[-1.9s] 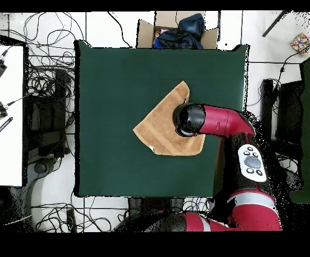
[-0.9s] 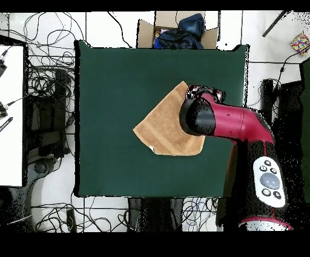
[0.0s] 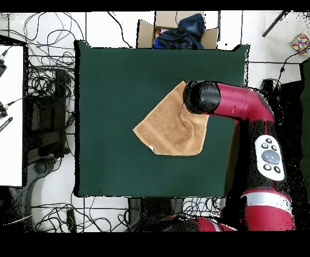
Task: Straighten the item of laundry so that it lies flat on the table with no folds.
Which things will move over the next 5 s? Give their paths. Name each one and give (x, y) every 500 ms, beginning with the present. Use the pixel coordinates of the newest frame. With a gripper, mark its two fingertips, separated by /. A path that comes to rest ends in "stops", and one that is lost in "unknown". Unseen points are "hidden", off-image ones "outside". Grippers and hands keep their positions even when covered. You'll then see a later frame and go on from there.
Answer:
gripper: (196, 88)/(205, 90) (191, 92)/(199, 93) (190, 93)/(199, 94) (192, 94)/(201, 95) (197, 97)/(207, 98) (201, 106)/(209, 107) (196, 115)/(204, 115) (196, 114)/(204, 114) (197, 113)/(205, 112) (199, 112)/(206, 112) (208, 111)/(215, 111)

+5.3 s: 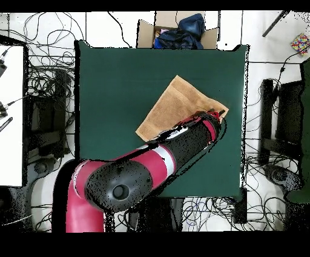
tan towel: (180, 119) (187, 116) (187, 116) (187, 116) (187, 116) (187, 116) (187, 116) (187, 116) (188, 115) (189, 114) (196, 103)
gripper: (214, 110)/(222, 110) (221, 108)/(229, 109) (225, 116)/(234, 118) (228, 131)/(236, 135) (215, 132)/(223, 136) (193, 133)/(201, 137) (174, 138)/(181, 141) (167, 130)/(174, 134) (166, 124)/(173, 127) (168, 122)/(175, 124) (177, 105)/(185, 106)

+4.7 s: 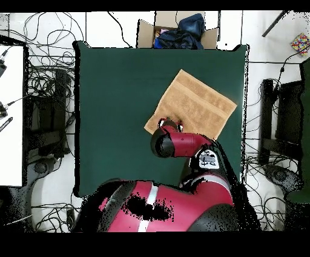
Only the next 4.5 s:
tan towel: (190, 112) (199, 97) (201, 92) (197, 98) (197, 98) (196, 98) (181, 105) (161, 119) (152, 128) (147, 135)
gripper: (169, 118)/(177, 120) (180, 99)/(188, 100) (181, 92)/(189, 94) (175, 104)/(182, 108) (176, 102)/(181, 107) (176, 100)/(180, 106) (152, 109)/(157, 116) (136, 127)/(141, 133) (130, 135)/(135, 142) (124, 147)/(128, 153)

